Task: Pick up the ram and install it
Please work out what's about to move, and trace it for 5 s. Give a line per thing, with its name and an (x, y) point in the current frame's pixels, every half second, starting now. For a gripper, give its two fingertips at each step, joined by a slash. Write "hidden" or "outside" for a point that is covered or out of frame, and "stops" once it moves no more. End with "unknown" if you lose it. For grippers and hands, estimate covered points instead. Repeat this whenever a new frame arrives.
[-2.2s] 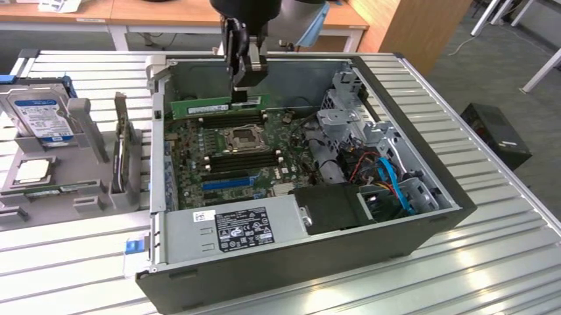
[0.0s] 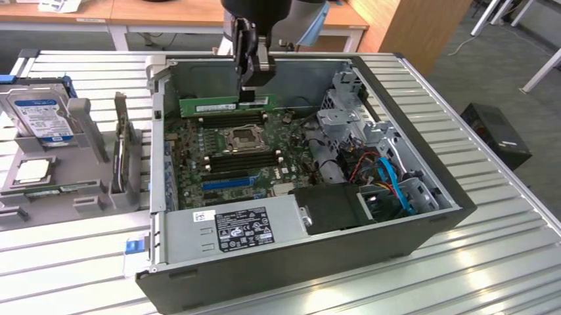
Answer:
green RAM stick: (228, 106) (234, 105) (240, 105) (240, 105) (243, 105) (249, 104) (253, 104) (255, 104) stops
black robot gripper: (247, 101)/(247, 98) (254, 101)/(254, 98) (259, 101)/(259, 98) (260, 101)/(260, 98) (263, 101)/(262, 98) (268, 101)/(267, 97) (272, 101)/(271, 97) (274, 100)/(273, 97) stops

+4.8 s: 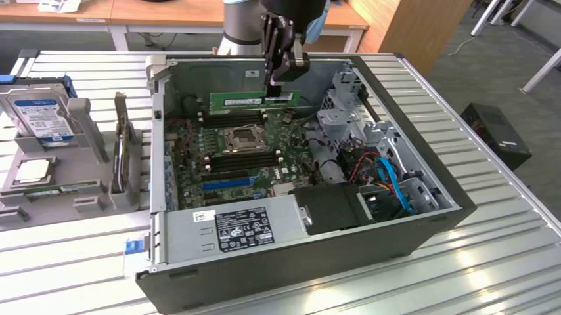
green RAM stick: (255, 101) (254, 98) (253, 94) (252, 91) (252, 88) (251, 87) (251, 87) (251, 87) (251, 89) (250, 93) (250, 95)
black robot gripper: (273, 97)/(273, 94) (272, 94)/(271, 91) (271, 91)/(270, 87) (270, 88)/(269, 84) (269, 85)/(268, 81) (268, 84)/(267, 80) (267, 83)/(266, 80) (267, 84)/(266, 80) (267, 86)/(266, 82) (267, 89)/(266, 86) (266, 92)/(266, 88)

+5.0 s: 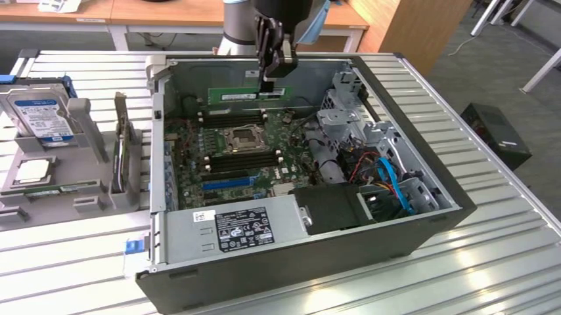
green RAM stick: (250, 95) (250, 99) (250, 102) (249, 104) (249, 106) (249, 107) (249, 107) (249, 108) stops
black robot gripper: (266, 92)/(266, 88) (266, 95)/(266, 92) (266, 98)/(265, 95) (266, 101)/(265, 97) (266, 103)/(265, 99) (266, 104)/(265, 101) (266, 104)/(265, 101) (265, 105)/(264, 102) stops

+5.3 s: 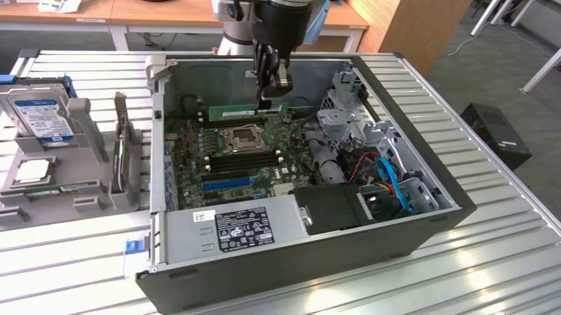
green RAM stick: (249, 112) (249, 114) (248, 115) (248, 117) (248, 118) (248, 120) (248, 122) (248, 124) (247, 126) stops
black robot gripper: (265, 109)/(264, 106) (264, 111)/(263, 107) (264, 113)/(263, 109) (264, 114)/(263, 111) (264, 116)/(263, 113) (264, 118)/(263, 115) (263, 120)/(262, 116) (263, 122)/(262, 118) (263, 124)/(262, 121) stops

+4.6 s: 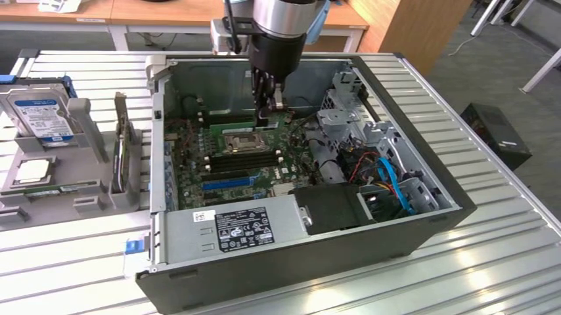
green RAM stick: (247, 129) (247, 131) (246, 133) (246, 135) (246, 138) (246, 140) (246, 142) (245, 144) (245, 146) stops
black robot gripper: (262, 126)/(261, 123) (262, 128)/(261, 125) (261, 131)/(260, 127) (261, 133)/(260, 130) (261, 136)/(260, 132) (260, 138)/(259, 135) (260, 140)/(259, 137) (259, 143)/(259, 139) (259, 144)/(259, 141) stops

